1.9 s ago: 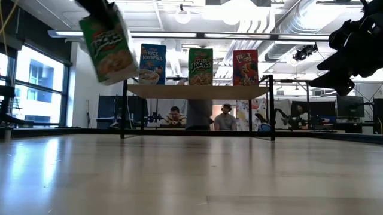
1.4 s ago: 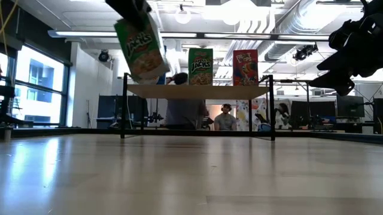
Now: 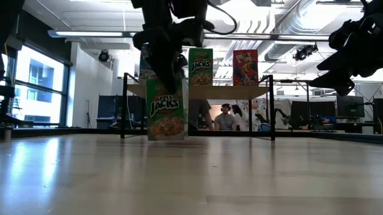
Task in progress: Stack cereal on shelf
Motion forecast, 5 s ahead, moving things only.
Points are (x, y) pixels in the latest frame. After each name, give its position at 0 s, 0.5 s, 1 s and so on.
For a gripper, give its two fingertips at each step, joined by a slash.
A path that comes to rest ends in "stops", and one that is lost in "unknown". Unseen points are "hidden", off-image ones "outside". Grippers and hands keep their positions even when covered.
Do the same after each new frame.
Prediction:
robot's left gripper: (175, 94)/(172, 93) (178, 96)/(174, 94) (179, 93)/(173, 91) (177, 56)/(174, 48) (165, 20)/(168, 4) (156, 10)/outside (155, 8)/outside outside outside outside outside
robot's right gripper: (316, 69)/(309, 84) (316, 69)/(309, 84) (316, 69)/(309, 84) (316, 69)/(309, 84) (316, 69)/(309, 84) (316, 69)/(309, 84) (316, 69)/(308, 84) (308, 19)/(298, 42) outside/(298, 13) outside outside

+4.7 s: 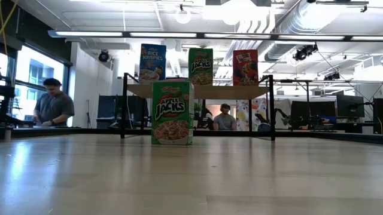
green Apple Jacks cereal box: (172, 112) (172, 112) (172, 112) (172, 112) (172, 112) (172, 112) (172, 112) (169, 107) (165, 88) (170, 60) (181, 44)
robot's right gripper: outside outside outside/(203, 9) (180, 37)/(187, 52) (175, 67)/(183, 77) (177, 79)/(185, 86) (177, 85)/(184, 91) (179, 86)/(183, 90) (170, 64)/(174, 69) (173, 34)/(176, 39) (184, 24)/(187, 28)

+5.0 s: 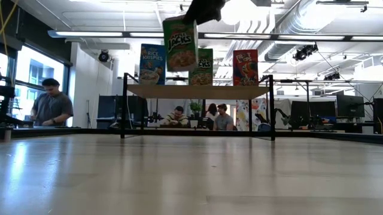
green Apple Jacks cereal box: (181, 44) (200, 21) (202, 34) (204, 47) (203, 57) (200, 59) (201, 63) stops
robot's right gripper: (184, 24)/(187, 28) (206, 2)/(206, 8) (209, 14)/(208, 21) (210, 33)/(209, 38) (209, 39)/(208, 43) (207, 42)/(206, 45) (207, 46)/(206, 49) (207, 47)/(206, 51) (206, 46)/(206, 50) (208, 41)/(208, 45) (214, 32)/(216, 36)

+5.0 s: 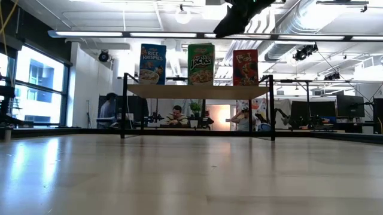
robot's right gripper: (214, 32)/(215, 37) (216, 14)/(220, 21) outside/(217, 8) (216, 3)/(221, 12) (228, 18)/(232, 24) stops

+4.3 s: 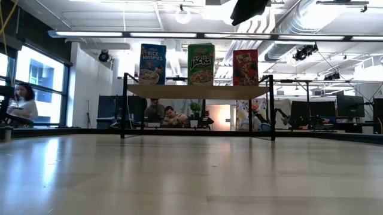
red Froot Loops cereal box: hidden hidden hidden hidden hidden hidden hidden (36, 47) (84, 40) (148, 31) (177, 24)
robot's left gripper: outside outside outside outside outside outside outside outside (66, 16)/(72, 5) (135, 18)/(140, 8) (162, 16)/(163, 7)
robot's right gripper: (230, 19)/(232, 25) (230, 19)/(232, 25) (230, 19)/(232, 25) (230, 18)/(231, 24) (230, 18)/(231, 24) (230, 17)/(231, 23) (230, 17)/(231, 23) (230, 18)/(231, 23) (236, 14)/(234, 23) (239, 11)/(236, 21) outside/(228, 2)

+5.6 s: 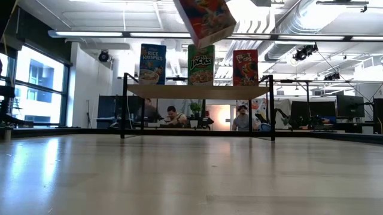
red Froot Loops cereal box: (205, 13) (211, 11) (219, 7) (223, 5) (222, 6) (222, 7) (224, 6) (235, 3) (256, 1) (284, 0) (285, 5)
robot's left gripper: (187, 1)/outside outside outside outside outside outside outside outside outside stops

